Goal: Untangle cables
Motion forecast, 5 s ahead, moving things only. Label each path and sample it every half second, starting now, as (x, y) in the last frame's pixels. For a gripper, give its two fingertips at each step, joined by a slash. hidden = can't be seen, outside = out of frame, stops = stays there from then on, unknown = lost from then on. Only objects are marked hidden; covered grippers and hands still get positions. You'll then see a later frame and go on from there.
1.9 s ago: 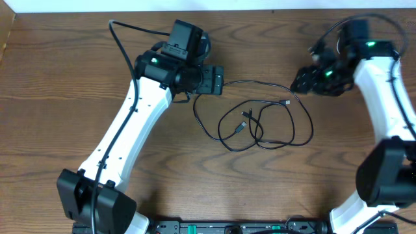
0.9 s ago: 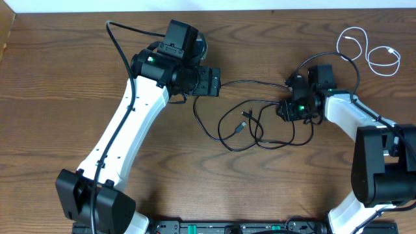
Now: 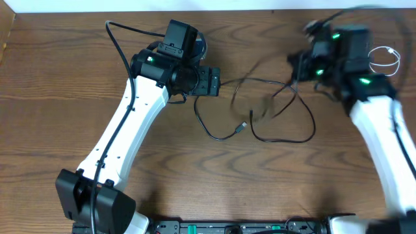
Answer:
black cable: (268, 90) (294, 68) (286, 113) (278, 159) (277, 168) (277, 168) (277, 168) (277, 168) (275, 166) (272, 163) (270, 145)
robot's left gripper: (191, 84)/(220, 86) (190, 83)/(221, 85) (190, 83)/(221, 85) (191, 86)/(221, 88) (236, 113)/(255, 126) (266, 134)/(277, 146) (270, 132)/(278, 143) (266, 130)/(273, 138) (264, 132)/(269, 138) (266, 136)/(267, 138) (259, 112)/(260, 113)
robot's right gripper: (288, 58)/(288, 58) (309, 37)/(309, 37) outside (374, 36)/(390, 41) (345, 52)/(364, 56) (346, 54)/(365, 58) (346, 54)/(365, 58) (345, 55)/(365, 59) (345, 55)/(365, 59) (345, 57)/(365, 61) (345, 59)/(365, 63)

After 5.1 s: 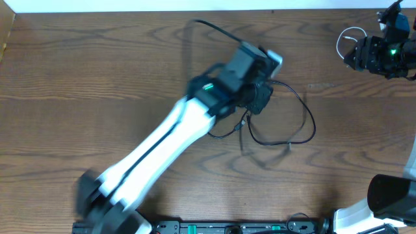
black cable: (272, 129) (276, 90) (256, 88) (259, 106) (289, 59) (378, 32) (415, 119) (404, 75) (391, 65) stops
robot's left gripper: (266, 92)/(267, 93) (266, 66)/(268, 68) (243, 53)/(244, 54) (254, 68)/(255, 69) (243, 58)/(257, 75) (244, 64)/(259, 77) (246, 64)/(261, 76) (246, 64)/(261, 75) (234, 75)/(250, 82) (187, 85)/(206, 90) (186, 97)/(202, 101)
robot's right gripper: (345, 59)/(365, 64) (321, 58)/(339, 55) (291, 80)/(297, 51) (272, 67)/(274, 53) outside outside outside outside (392, 47)/(411, 73) (309, 63)/(338, 69) (308, 70)/(337, 75)

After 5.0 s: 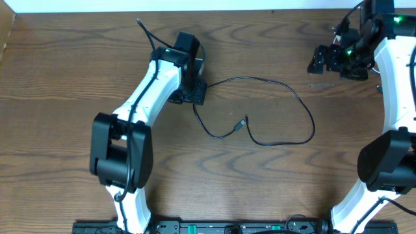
black cable: (255, 112) (255, 112) (262, 114) (264, 115) (261, 112) (259, 104) (262, 96) (261, 93) (259, 93) (261, 93) (272, 93)
robot's left gripper: (186, 97)/(202, 101) (196, 109)/(203, 110) (203, 109)/(204, 109) (214, 110)/(214, 110) (247, 113)/(248, 113) (256, 118)/(268, 122) (233, 100)/(248, 103) (203, 81)/(220, 81) (193, 81)/(210, 81) stops
robot's right gripper: (308, 70)/(337, 75) (305, 76)/(333, 82) (311, 98)/(329, 104) (303, 114)/(316, 120) (272, 111)/(283, 114) (265, 109)/(275, 113) (265, 108)/(276, 113) (250, 111)/(265, 110) (248, 122)/(259, 111) (248, 124)/(255, 114) (254, 123)/(254, 123)

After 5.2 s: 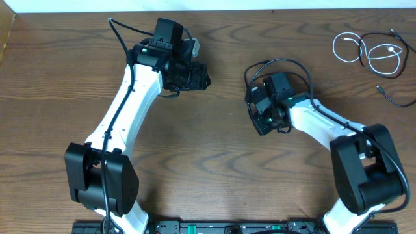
black cable: (276, 93) (288, 95) (308, 97) (309, 98) (309, 98) (309, 98) (308, 99) (314, 80) hidden hidden hidden
robot's right gripper: (255, 123)/(255, 123) (319, 45)/(319, 45) outside outside (374, 51)/(388, 67) (346, 54)/(354, 66) (338, 63)/(338, 63) (345, 31)/(345, 31) outside outside outside

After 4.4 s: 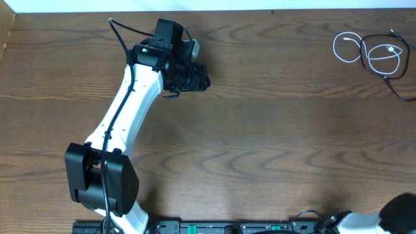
robot's left gripper: (193, 84)/(210, 83) (193, 83)/(210, 83) (193, 84)/(210, 83) (193, 84)/(221, 87) stops
robot's right gripper: outside outside outside (383, 39)/(411, 54) (361, 96)/(405, 96) (359, 117)/(409, 115) (325, 113)/(369, 99) (306, 129)/(346, 120) (300, 135)/(336, 127) (297, 137)/(332, 127) (297, 137)/(332, 127)

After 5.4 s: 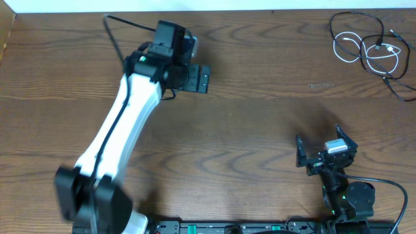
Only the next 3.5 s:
robot's left gripper: (179, 75)/(209, 81) (135, 79)/(173, 87) (115, 118)/(152, 120) (121, 130)/(155, 131) stops

